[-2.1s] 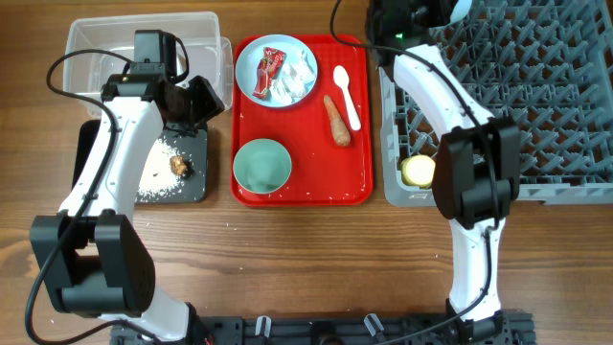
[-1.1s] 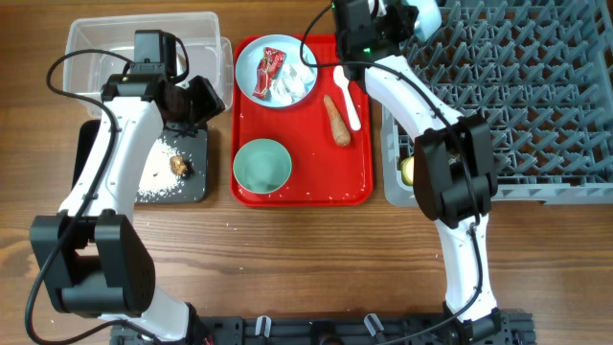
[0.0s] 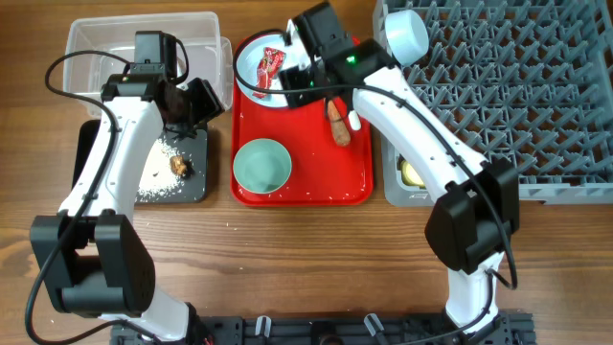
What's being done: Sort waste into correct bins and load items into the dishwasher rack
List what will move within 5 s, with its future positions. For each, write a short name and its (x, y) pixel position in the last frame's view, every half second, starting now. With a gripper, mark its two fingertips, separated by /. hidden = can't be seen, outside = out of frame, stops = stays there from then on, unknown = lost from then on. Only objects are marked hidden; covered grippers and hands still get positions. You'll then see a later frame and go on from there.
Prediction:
green bowl: (262, 166) (262, 166) hidden hidden hidden (450, 75) (444, 77) (419, 98) hidden hidden (412, 106)
robot's left gripper: (198, 122)/(221, 107) (185, 124)/(210, 109) (176, 132)/(216, 108) stops
robot's right gripper: (284, 92)/(312, 82) (287, 156)/(300, 157) (286, 162)/(286, 162) (325, 129)/(325, 129) (469, 54)/(469, 54) (454, 59)/(454, 59) (445, 64)/(445, 63) (403, 84)/(422, 53) (371, 72)/(403, 40) (275, 37)/(314, 20) (252, 5)/outside

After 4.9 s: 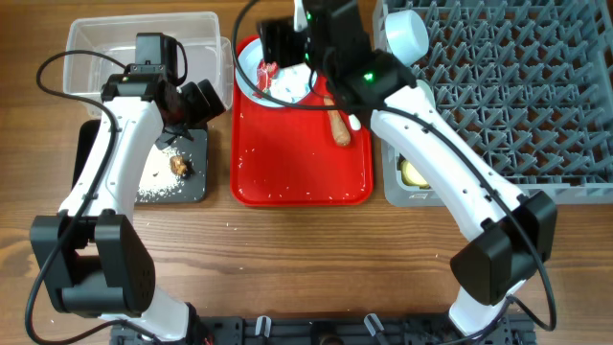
light blue plate: (276, 71) (276, 71) (276, 71) (276, 71) (278, 85) (281, 105) stops
red wrapper: (268, 72) (268, 72) (267, 72) (266, 72) (268, 83) (270, 100) stops
crumpled white napkin: (292, 80) hidden hidden hidden hidden (283, 128) stops
robot's left gripper: (176, 132)/(216, 108) (176, 132)/(216, 108) (176, 132)/(216, 108) (176, 132)/(216, 108) (176, 132)/(216, 108) (176, 130)/(216, 106) (177, 129)/(216, 105) (209, 122)/(251, 106) (206, 131)/(246, 111) (189, 140)/(225, 113) (220, 130)/(258, 109)
robot's right gripper: (257, 23)/(297, 13) (259, 60)/(288, 58) (272, 67)/(299, 68) (276, 76)/(302, 76) (275, 100)/(304, 100) (271, 131)/(302, 132) (279, 57)/(323, 65) (306, 36)/(350, 47) (281, 70)/(316, 73) (266, 96)/(300, 96) (263, 91)/(292, 90)

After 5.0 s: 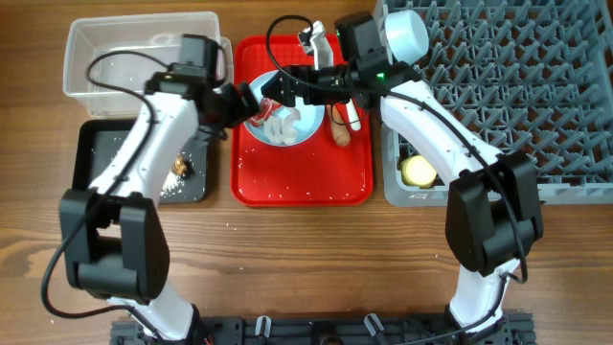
red wrapper: (273, 103) (273, 103) (273, 103) (273, 103) (273, 103) (273, 103) (273, 103) (273, 103) hidden (286, 104) hidden
robot's left gripper: (220, 130)/(258, 109) (254, 132)/(280, 115) (269, 112)/(288, 100) (275, 101)/(291, 92) (283, 92)/(284, 91) (278, 96)/(283, 94) (261, 112)/(295, 112) (259, 79)/(294, 100) (267, 101)/(296, 121) (275, 114)/(288, 123) (282, 112)/(282, 112)
robot's right gripper: (263, 91)/(292, 90) (265, 81)/(289, 80) (263, 81)/(283, 79) (263, 81)/(281, 80) (263, 82)/(281, 80) (270, 77)/(287, 76) (351, 44)/(376, 52) (383, 59)/(417, 65) (384, 61)/(419, 67) stops

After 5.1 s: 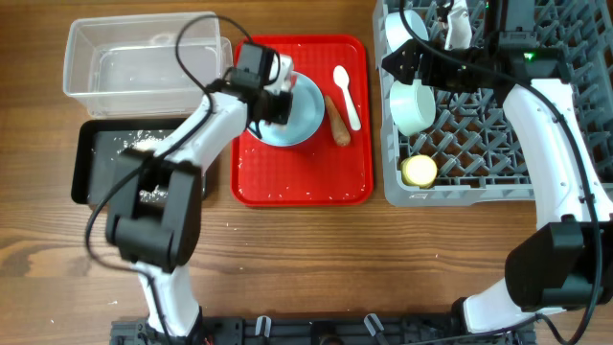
red wrapper: hidden (202, 14) (149, 22) (151, 49) (153, 76) stops
robot's left gripper: (282, 104)/(282, 104) (199, 36)/(199, 36) (146, 60)/(187, 42) (174, 57)/(217, 48) (234, 98)/(279, 100) (308, 109)/(351, 109) (322, 119)/(360, 113) (322, 120)/(359, 114) (335, 120)/(372, 118) (335, 122)/(366, 119) (337, 125)/(357, 122)
robot's right gripper: (384, 64)/(418, 70) (384, 64)/(418, 70) (384, 64)/(418, 71) (384, 65)/(418, 71) (381, 66)/(415, 72) (401, 62)/(437, 77) (422, 64)/(457, 83) stops

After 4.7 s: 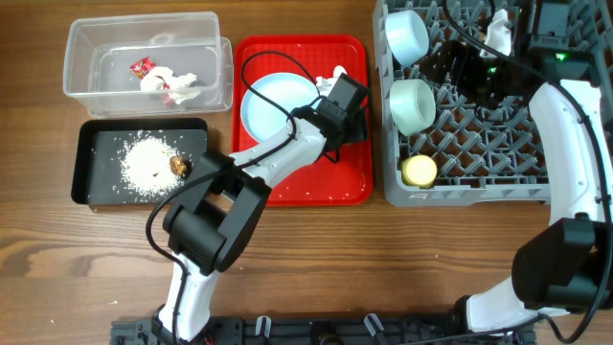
carrot: hidden hidden (343, 122) (284, 130) (225, 139) (178, 148) (179, 161) (180, 172) stops
robot's left gripper: (335, 127)/(362, 123) (341, 124)/(358, 121) (348, 121)/(354, 120) (330, 102)/(338, 101) (206, 99)/(211, 96) (154, 128)/(157, 121) (159, 140)/(162, 129) (173, 118)/(199, 96) (170, 127)/(211, 98) stops
robot's right gripper: (421, 68)/(457, 86) (421, 68)/(457, 87) (421, 70)/(457, 88) (421, 70)/(457, 88) (421, 70)/(457, 87) (421, 69)/(457, 87) (421, 67)/(457, 84) (363, 59)/(397, 64) (304, 73)/(332, 80) (314, 107)/(328, 116) (320, 119)/(321, 119)

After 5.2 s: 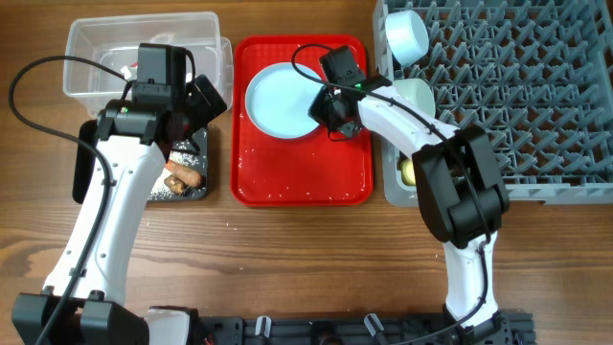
light blue plate: (286, 101) (317, 34) (420, 15) (475, 40) (469, 48) stops
robot's right gripper: (323, 117)/(323, 118) (375, 33)/(375, 33) outside (504, 22)/(504, 22) (441, 44)/(490, 29) (328, 33)/(368, 21) (335, 70)/(363, 68) (341, 86)/(363, 85) (342, 94)/(360, 94) (349, 94)/(356, 94) (350, 95)/(353, 95)

